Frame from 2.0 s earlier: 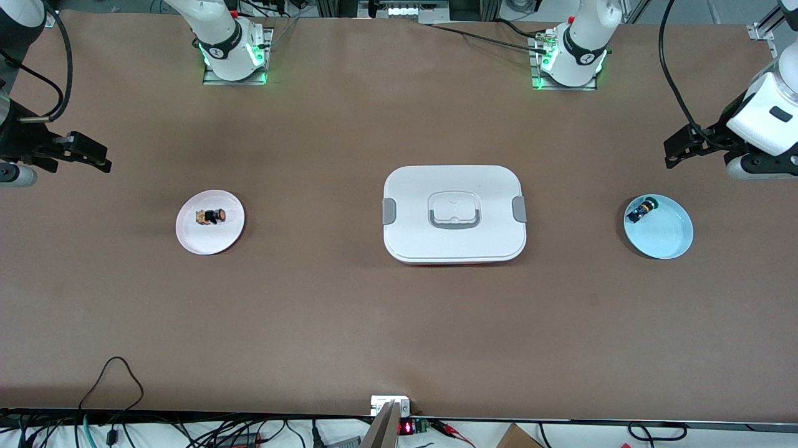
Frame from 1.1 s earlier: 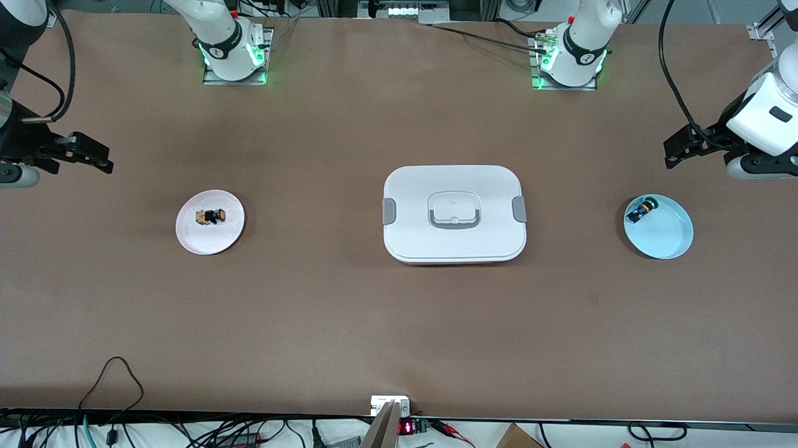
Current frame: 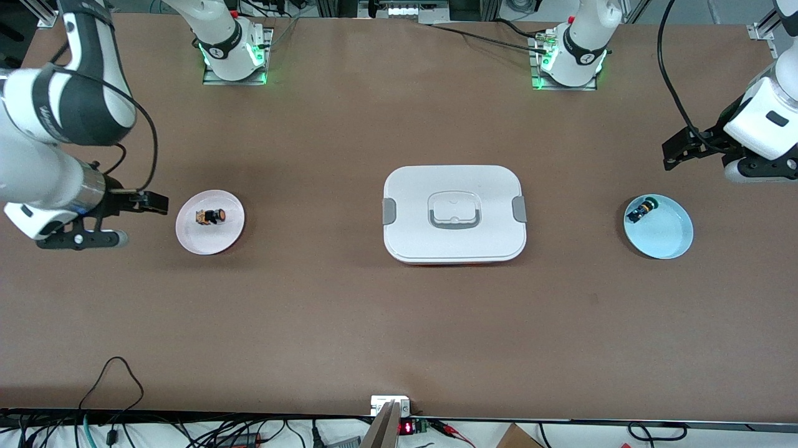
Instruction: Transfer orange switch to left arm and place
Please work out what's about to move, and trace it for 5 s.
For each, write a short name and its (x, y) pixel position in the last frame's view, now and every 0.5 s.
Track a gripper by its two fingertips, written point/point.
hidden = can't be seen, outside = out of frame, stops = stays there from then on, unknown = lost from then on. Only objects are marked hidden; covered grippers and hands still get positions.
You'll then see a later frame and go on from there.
robot's right gripper: (119, 211)/(163, 210) (146, 222)/(185, 222) (165, 219)/(202, 218) (175, 221)/(209, 218) (182, 222)/(216, 217) (186, 220)/(218, 214) (190, 220)/(222, 212) (194, 218)/(225, 211) stops

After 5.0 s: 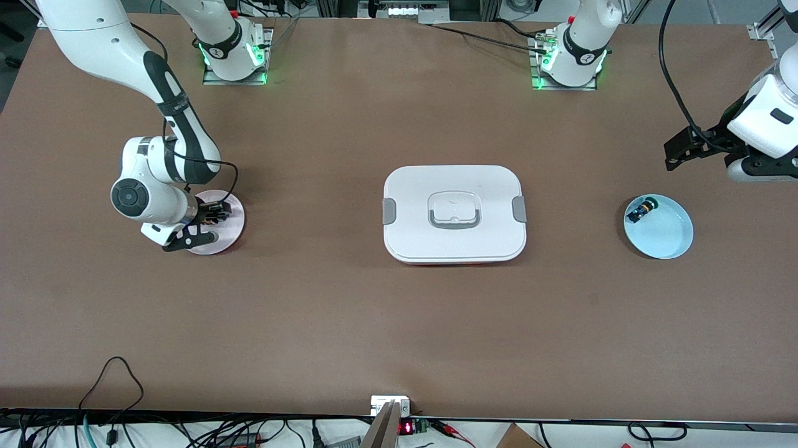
orange and black switch: (211, 217) (209, 219) (208, 222) (204, 224) (197, 225) (193, 222) (206, 214) (229, 203) (262, 182) (294, 162) (324, 150)
robot's left gripper: (670, 165)/(724, 164) (670, 165)/(724, 164) (669, 165)/(723, 164) (671, 166)/(725, 164) (685, 163)/(740, 161) (684, 163)/(739, 161) (685, 164)/(740, 161) (688, 163)/(744, 161) (694, 162)/(751, 159) (652, 130)/(695, 134) (610, 138)/(624, 144)
robot's right gripper: (200, 219)/(225, 214) (201, 220)/(224, 214) (200, 228)/(224, 222) (187, 234)/(213, 227) (177, 234)/(205, 227) (176, 232)/(205, 222) (188, 227)/(217, 216) (214, 216)/(243, 200) (253, 194)/(278, 169) (290, 180)/(305, 147) (326, 168)/(331, 131)

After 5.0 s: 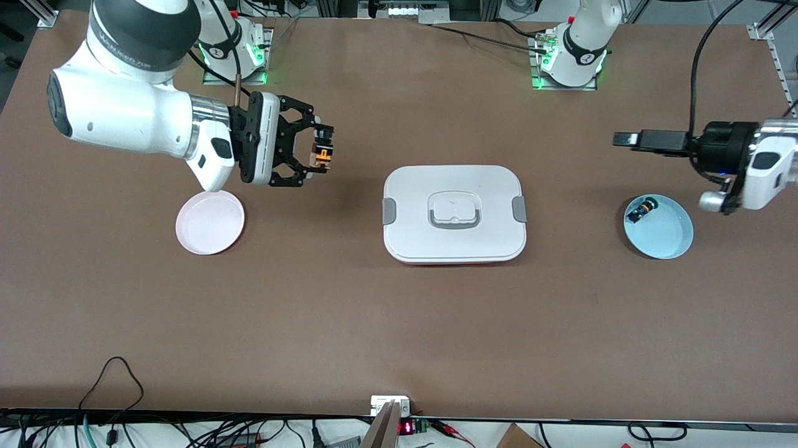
orange and black switch: (322, 149) (342, 151) (363, 153) (384, 156) (386, 156) (387, 156) (412, 158) (445, 162) (544, 172) (616, 184) (650, 200)
robot's left gripper: (616, 137)/(633, 143) (526, 149)/(531, 148) (428, 156)/(439, 153) (380, 153)/(393, 146) (381, 161)/(391, 154) (380, 161)/(386, 157) (382, 162)/(388, 158) (434, 170)/(440, 167) (532, 178)/(544, 176) (609, 189)/(626, 188) (644, 205)/(663, 204)
robot's right gripper: (323, 169)/(329, 132) (355, 165)/(352, 127) (371, 175)/(366, 136) (395, 172)/(389, 134) (399, 172)/(393, 133) (401, 171)/(395, 132) (401, 172)/(395, 131) (399, 177)/(392, 126) (393, 181)/(386, 131) (371, 184)/(365, 133) (348, 190)/(346, 147)

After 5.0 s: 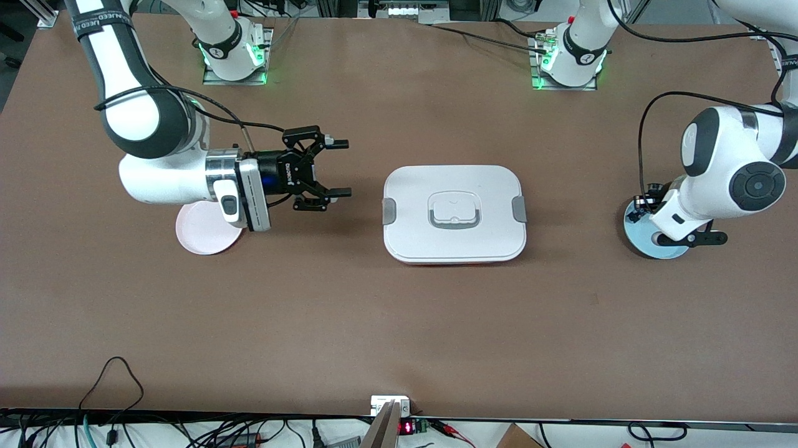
orange and black switch: (650, 199) (656, 209) (663, 219) (668, 228) (669, 231) (671, 235) stops
robot's left gripper: (641, 204)/(659, 203) (674, 220)/(691, 220) (664, 231)/(680, 231) (664, 234)/(680, 234) (665, 236)/(681, 236) (664, 237)/(688, 238) (669, 244)/(707, 246) (691, 236)/(736, 237) (696, 206)/(749, 210) (679, 172)/(729, 175) (671, 155)/(718, 157)
robot's right gripper: (351, 189)/(349, 145) (318, 195)/(325, 161) (290, 170)/(310, 151) (223, 157)/(254, 147) (155, 155)/(197, 151) (108, 165)/(156, 166) (88, 169)/(138, 173) (54, 166)/(102, 169) (68, 156)/(114, 159) (63, 146)/(110, 148) (60, 147)/(108, 149)

